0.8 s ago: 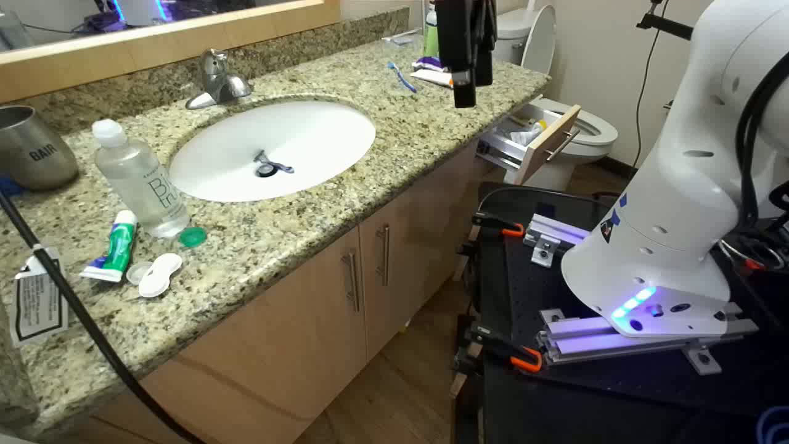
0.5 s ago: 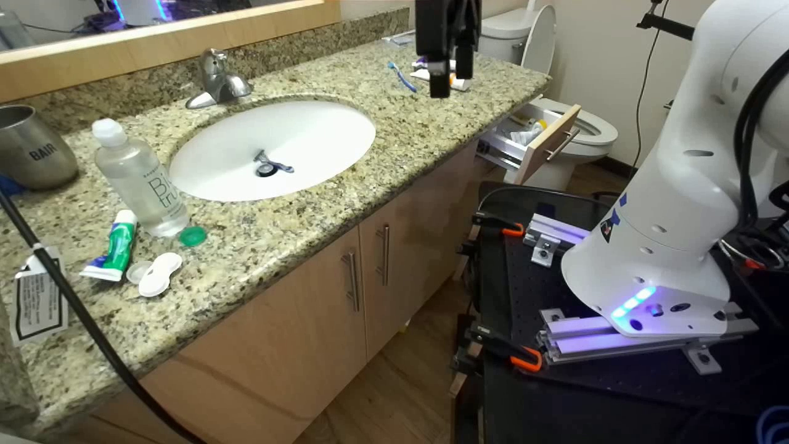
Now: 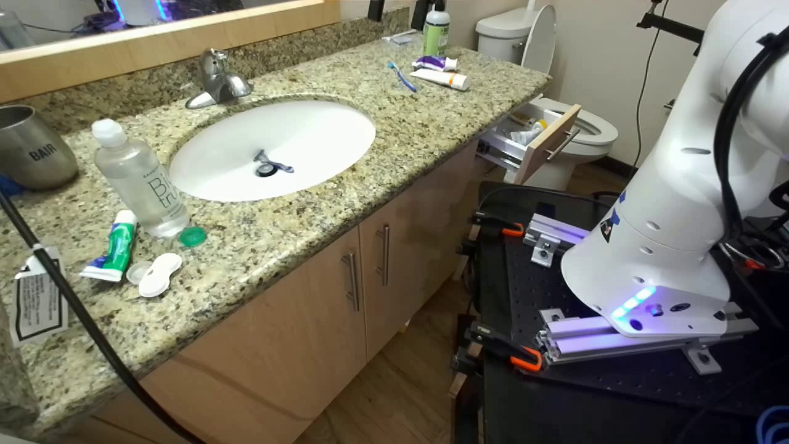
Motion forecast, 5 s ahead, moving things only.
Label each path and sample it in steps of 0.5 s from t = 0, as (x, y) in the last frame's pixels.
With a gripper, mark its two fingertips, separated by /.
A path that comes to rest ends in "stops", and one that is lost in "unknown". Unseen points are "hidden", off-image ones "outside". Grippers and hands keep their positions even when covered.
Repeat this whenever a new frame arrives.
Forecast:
gripper: (415, 29)/(377, 22) (408, 25)/(369, 9) outside outside outside (468, 15)/(447, 30) (465, 28)/(443, 45) (465, 53)/(446, 72) (462, 58)/(442, 75) (467, 67)/(446, 85) (465, 72)/(447, 88)

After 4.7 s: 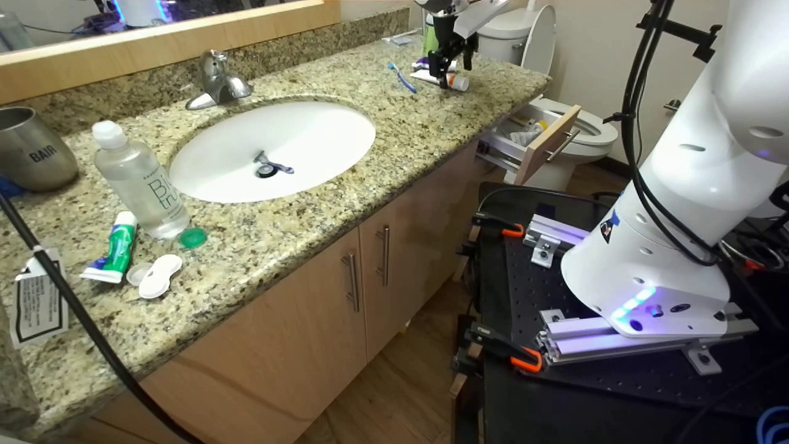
white tube with orange band: (441, 79) (441, 78) (441, 78) (455, 50) (489, 20) (495, 16) (506, 51) (518, 65) (529, 75) (541, 86) (545, 111)
gripper: (466, 69)/(445, 87) (463, 76)/(450, 87) (459, 78)/(450, 84) (473, 50)/(467, 58) (516, 12)/(514, 23) (520, 9)/(519, 20) (526, 34)/(529, 44) (535, 61)/(544, 68) (539, 59)/(550, 64) (548, 68)/(560, 71) (550, 93)/(563, 95)

